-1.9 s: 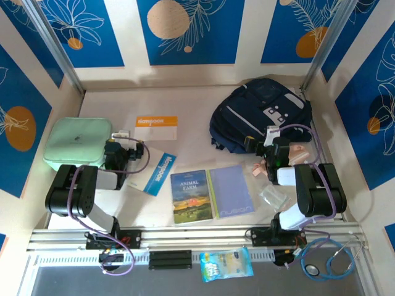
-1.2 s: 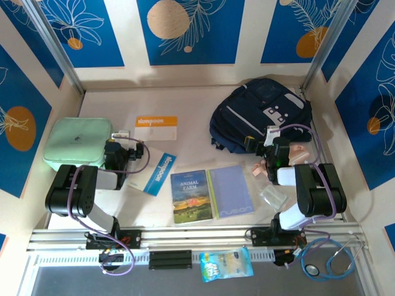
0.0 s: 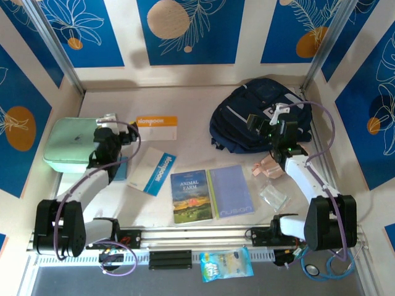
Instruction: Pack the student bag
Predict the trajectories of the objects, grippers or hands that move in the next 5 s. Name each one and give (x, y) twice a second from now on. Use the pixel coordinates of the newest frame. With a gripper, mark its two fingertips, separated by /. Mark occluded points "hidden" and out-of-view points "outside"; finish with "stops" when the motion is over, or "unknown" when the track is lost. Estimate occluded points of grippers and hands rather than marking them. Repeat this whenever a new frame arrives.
navy blue backpack: (260, 117) (260, 117) (260, 117) (260, 117) (251, 118) (211, 121) (200, 122) (199, 122) (209, 124) (209, 123) (206, 122)
robot's left gripper: (109, 127)/(131, 124) (159, 135)/(175, 128) (205, 138)/(217, 132) (215, 140)/(222, 136) (210, 139)/(210, 139) (173, 145)/(173, 145) (162, 148)/(162, 148) (161, 149)/(161, 149) (159, 137)/(165, 135) (169, 138)/(182, 137) (191, 155)/(200, 157)
robot's right gripper: (264, 110)/(280, 122) (263, 126)/(274, 144) (267, 126)/(276, 144) (266, 128)/(275, 146) (260, 126)/(269, 142) (234, 120)/(244, 134) (238, 128)/(243, 139) (238, 131)/(239, 133) (243, 133)/(243, 133) (237, 129)/(237, 129) (234, 127)/(234, 128)

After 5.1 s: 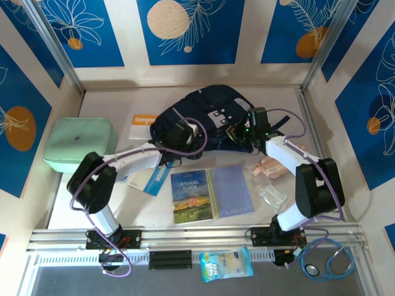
robot's left gripper: (189, 149)/(199, 151) (180, 145)/(192, 147) (201, 151)/(212, 154) (204, 139)/(211, 140) (203, 138)/(208, 139) (204, 137)/(204, 137) (194, 142)/(194, 142) (179, 146)/(179, 146) (180, 145)/(183, 145) (176, 146)/(176, 146) (172, 147)/(173, 147)
robot's right gripper: (233, 127)/(233, 128) (225, 129)/(225, 129) (221, 126)/(221, 126) (220, 122)/(220, 122) (219, 122)/(219, 122) (219, 121)/(219, 121) (220, 123)/(220, 123) (219, 125)/(219, 125) (219, 126)/(219, 126) (223, 125)/(223, 125) (236, 123)/(236, 123)

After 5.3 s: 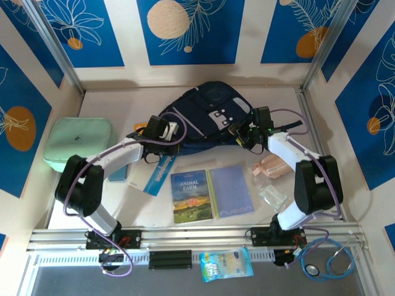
navy blue backpack: (209, 118) (213, 120) (215, 120) (217, 120) (218, 120) stops
robot's left gripper: (176, 150)/(176, 150) (192, 153)/(192, 153) (194, 155)/(195, 155) (181, 151)/(181, 151) (191, 154)/(196, 156) (197, 155)/(203, 157) (200, 154)/(200, 154) (194, 156)/(194, 156) (180, 152)/(180, 152) (201, 156)/(201, 156) (216, 159)/(216, 159)
robot's right gripper: (238, 126)/(241, 136) (217, 136)/(220, 150) (214, 142)/(215, 146) (221, 142)/(221, 142) (222, 142)/(222, 142) (222, 142)/(222, 142) (222, 142)/(222, 142) (223, 142)/(223, 142) (227, 141)/(227, 141) (238, 130)/(241, 136) (247, 137)/(251, 151)

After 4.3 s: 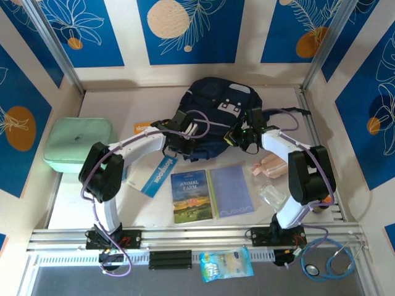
navy blue backpack: (220, 117) (221, 119) (221, 121) (222, 121) (222, 122) (222, 123) (222, 124) (224, 123) stops
robot's left gripper: (189, 152)/(189, 152) (214, 158)/(214, 158) (216, 159)/(216, 159) (212, 160)/(212, 160) (197, 155)/(197, 155) (184, 148)/(184, 148) (181, 140)/(181, 140) (181, 130)/(181, 130) (180, 124)/(184, 125) (156, 141)/(170, 141) (161, 178)/(174, 174)
robot's right gripper: (232, 134)/(232, 134) (250, 123)/(255, 136) (234, 141)/(238, 155) (234, 149)/(235, 150) (239, 145)/(239, 146) (245, 141)/(245, 141) (245, 141)/(245, 142) (245, 142)/(245, 142) (242, 139)/(245, 146) (227, 141)/(236, 150) (203, 168)/(213, 173)

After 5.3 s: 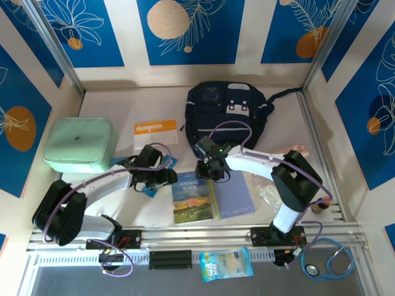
Animal Farm book: (191, 197) (191, 197) (191, 197) (192, 195) (193, 192) (178, 155) (183, 124) (193, 120) (203, 120) (213, 121) (259, 124)
robot's left gripper: (164, 186)/(175, 183) (170, 188)/(178, 185) (172, 188)/(180, 186) (178, 180)/(184, 178) (180, 181)/(182, 180) (164, 144)/(165, 143) (168, 116)/(169, 115) (170, 109)/(171, 108) (170, 111)/(171, 109) (174, 127)/(182, 120) (205, 131)/(214, 129)
robot's right gripper: (202, 168)/(210, 172) (206, 173)/(209, 174) (207, 173)/(209, 174) (206, 171)/(208, 172) (205, 169)/(211, 172) (206, 138)/(215, 147) (208, 121)/(212, 136) (202, 112)/(201, 128) (205, 118)/(204, 123) (226, 122)/(226, 123) (272, 128)/(273, 129)

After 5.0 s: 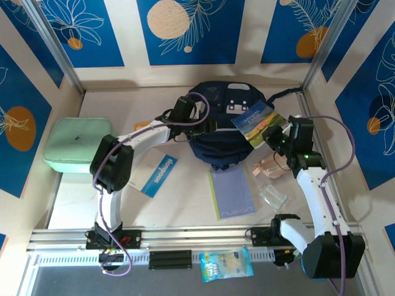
navy blue backpack: (225, 122) (225, 123) (219, 128) (216, 131) (216, 129) (214, 124) (212, 122) stops
Animal Farm book: (259, 124) (266, 133) (264, 130) (266, 128) (274, 129) (281, 131) (261, 132) (234, 129) (219, 119) (213, 112) (210, 109)
purple notebook with green spine: (231, 192) (231, 192) (233, 198) (234, 201) stops
robot's left gripper: (205, 131)/(215, 129) (207, 141)/(216, 142) (201, 152)/(211, 156) (215, 145)/(222, 155) (216, 147)/(218, 150) (214, 123)/(214, 123) (213, 112)/(213, 112) (216, 110)/(216, 110) (215, 107)/(215, 107) (214, 104)/(214, 104) (212, 103)/(212, 103)
robot's right gripper: (273, 128)/(273, 130) (279, 136)/(279, 138) (269, 134)/(270, 136) (279, 131)/(279, 133) (286, 133)/(287, 135) (296, 136)/(296, 138) (282, 137)/(282, 139) (242, 131)/(242, 133) (236, 121)/(236, 123) (225, 115)/(225, 117) (222, 107)/(221, 116)

